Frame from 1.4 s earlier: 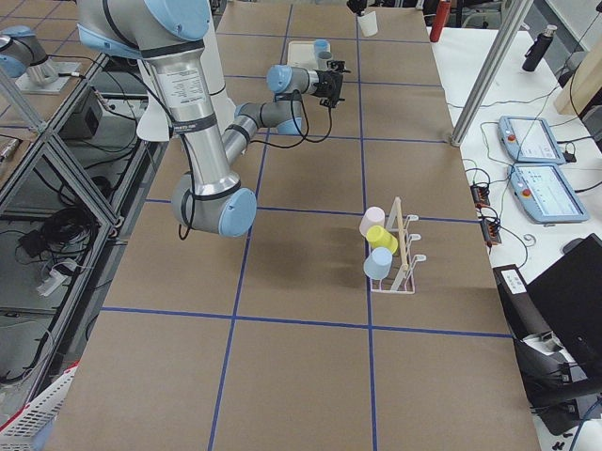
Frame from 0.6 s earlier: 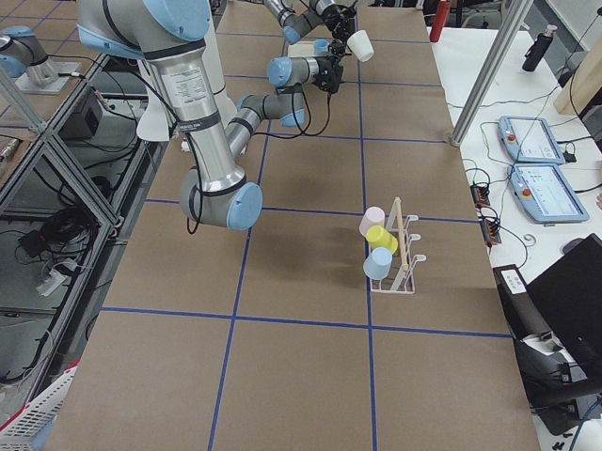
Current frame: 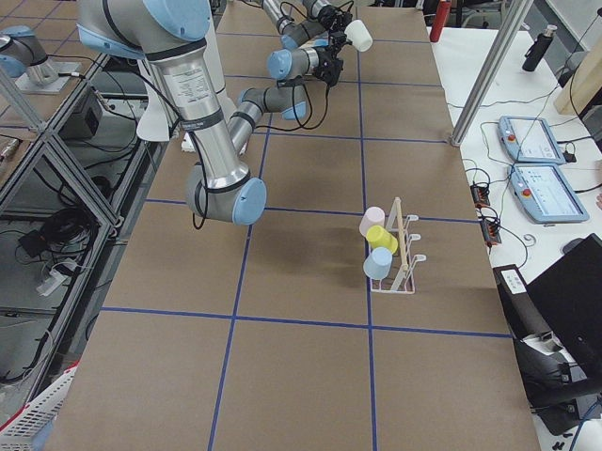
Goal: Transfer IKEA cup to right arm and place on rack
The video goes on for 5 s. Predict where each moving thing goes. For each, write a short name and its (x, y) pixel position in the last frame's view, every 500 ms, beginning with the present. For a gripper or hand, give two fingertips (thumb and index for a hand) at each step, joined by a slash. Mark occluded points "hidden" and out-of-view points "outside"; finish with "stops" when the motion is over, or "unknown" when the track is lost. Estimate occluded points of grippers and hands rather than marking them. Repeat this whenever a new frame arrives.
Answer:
white cup: (358, 36) (355, 41) (351, 46) (348, 50) (347, 53) (345, 57) (344, 58) (343, 60) (343, 60) (350, 64) (370, 76)
robot's left gripper: (352, 43)/(353, 42) (346, 48)/(347, 48) (342, 55)/(343, 54) (340, 56)/(341, 56) (336, 60)/(337, 60) (336, 61)/(336, 60) (334, 62)/(335, 61) (333, 63)/(333, 62) (330, 66)/(336, 57) (326, 69)/(337, 46) (329, 71)/(338, 49)
robot's right gripper: (350, 42)/(342, 67) (350, 43)/(341, 67) (350, 44)/(341, 68) (350, 46)/(341, 70) (350, 46)/(341, 70) (350, 46)/(341, 70) (350, 47)/(341, 70) (350, 47)/(341, 70) (350, 50)/(343, 67) (355, 49)/(348, 67) (377, 65)/(372, 85)

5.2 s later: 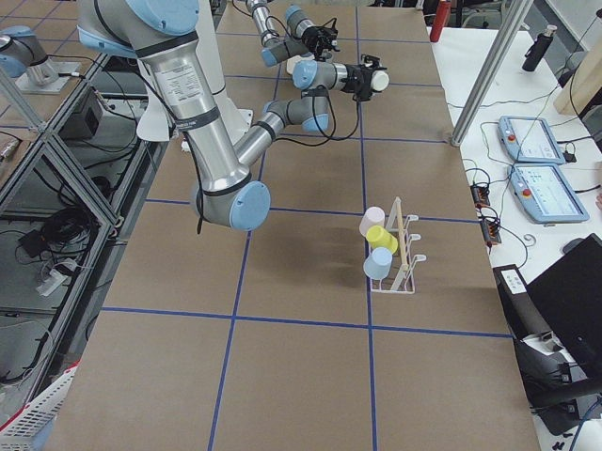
white cup: (377, 81) (406, 120) (435, 158) (460, 196) (451, 225) (443, 244) (437, 248) (432, 253) (427, 257) (423, 260) (418, 264)
robot's left gripper: (331, 75)/(339, 54) (335, 75)/(339, 63) (342, 57)/(345, 57) (352, 35)/(354, 41) (354, 20)/(355, 28) stops
robot's right gripper: (390, 75)/(386, 95) (422, 109)/(418, 128) (456, 150)/(453, 166) (474, 190)/(473, 207) (461, 226)/(463, 244) (450, 237)/(452, 255) (443, 238)/(446, 255) (440, 243)/(443, 261) (439, 246)/(442, 264) (436, 239)/(440, 262) (445, 223)/(452, 249)

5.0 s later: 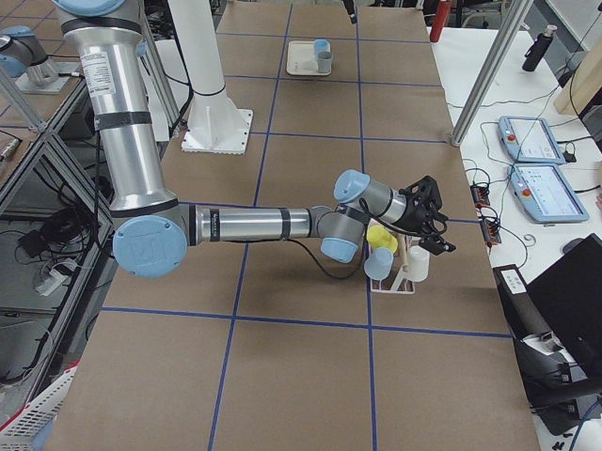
light blue cup: (322, 50) (322, 50) (322, 50) (322, 50) (322, 50) (322, 50) (322, 50) (322, 49) (323, 46) (323, 42) (335, 34)
robot's left gripper: (353, 16)/(355, 23) (356, 6)/(356, 15) (348, 6)/(347, 17) (341, 14)/(338, 24) (335, 22)/(334, 30) (330, 27)/(331, 34) (325, 34)/(325, 42) (322, 37)/(322, 45) (319, 41)/(319, 47) (320, 39)/(320, 40) (331, 16)/(331, 17)
robot's right gripper: (446, 221)/(453, 248) (449, 179)/(453, 208) (419, 130)/(419, 159) (391, 99)/(387, 127) (375, 80)/(369, 108) (369, 75)/(363, 103) stops

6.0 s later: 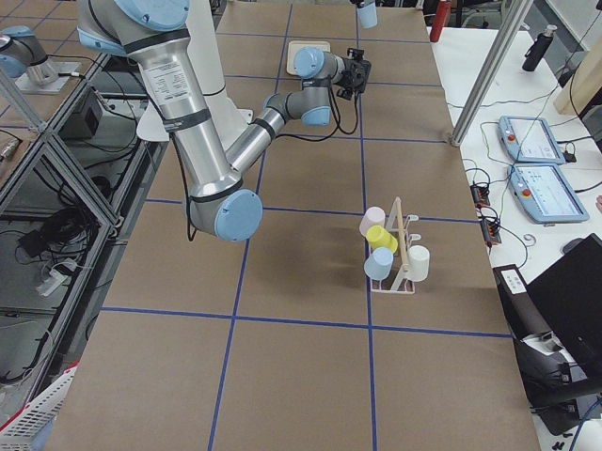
light blue cup: (367, 15) (366, 18) (364, 20) (359, 22) (355, 23) (356, 30) (357, 34) (357, 37) (357, 40) (357, 40) (372, 56)
human hand: outside outside outside outside outside outside outside outside outside (599, 200)/(594, 204) (582, 192)/(575, 194)
robot's left gripper: (363, 14)/(364, 14) (363, 23)/(364, 22) (355, 23)/(356, 23) (348, 28)/(348, 28) (346, 32)/(347, 32) (347, 36)/(347, 36) (347, 39)/(348, 39) (346, 42)/(346, 42) (345, 44)/(346, 44) (342, 52)/(349, 41) (337, 55)/(350, 33)
robot's right gripper: (363, 61)/(355, 88) (355, 44)/(347, 70) (357, 30)/(349, 56) (362, 27)/(354, 52) (363, 25)/(353, 50) (362, 26)/(353, 51) (362, 26)/(352, 51) (361, 27)/(352, 51) (361, 30)/(352, 53) (361, 31)/(354, 49) (373, 34)/(366, 53)

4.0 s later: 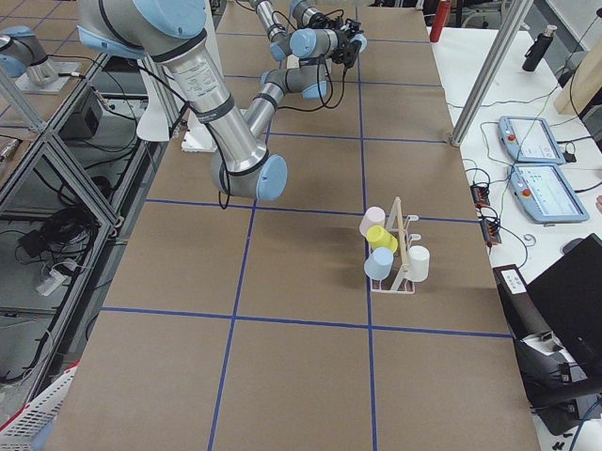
light blue cup: (357, 40) (357, 40) (373, 57) (391, 77) (412, 102) (434, 132) (442, 162) (446, 192) (444, 213) (435, 224) (429, 227)
blue teach pendant: (548, 193) (548, 193) (541, 193) (532, 193) (527, 194) stops
human hand: outside (599, 200)/(594, 204) (581, 191)/(573, 193) (559, 181)/(550, 181) (558, 175)/(548, 175) (575, 174)/(563, 175) (585, 171)/(576, 173) (595, 166)/(587, 171) (599, 164)/(593, 170) stops
robot's left gripper: (345, 45)/(346, 44) (342, 53)/(349, 40) (337, 55)/(350, 33) (341, 57)/(351, 35) (341, 55)/(347, 40) (341, 49)/(346, 44) (345, 32)/(350, 32) (346, 26)/(351, 27) stops
robot's right gripper: (361, 31)/(352, 53) (362, 30)/(355, 49) (374, 36)/(367, 55) (396, 64)/(392, 84) (418, 95)/(416, 114) (440, 122)/(439, 139) (448, 160)/(448, 175) (455, 190)/(457, 206) (449, 208)/(452, 224) (439, 218)/(442, 234) (433, 218)/(435, 234)

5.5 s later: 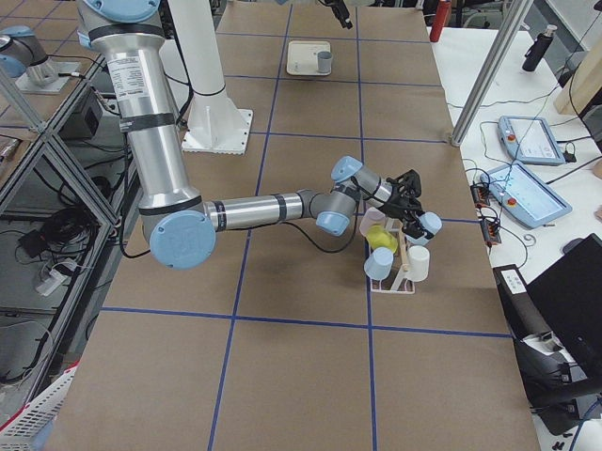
light blue cup: (424, 228) (422, 232) (419, 235) (416, 239) (412, 242) stops
robot's left gripper: (346, 27)/(351, 28) (346, 27)/(351, 28) (346, 27)/(350, 27) (346, 26)/(350, 27) (346, 23)/(350, 25) (343, 13)/(344, 20) (334, 19)/(337, 27) (334, 35)/(339, 43) (325, 44)/(329, 53) (321, 46)/(325, 55) (320, 51)/(323, 57)
robot's right gripper: (429, 222)/(431, 237) (426, 227)/(428, 243) (424, 222)/(428, 243) (431, 216)/(435, 239) (433, 180)/(437, 206) (416, 131)/(417, 161) (396, 93)/(392, 124) (386, 82)/(379, 111) stops

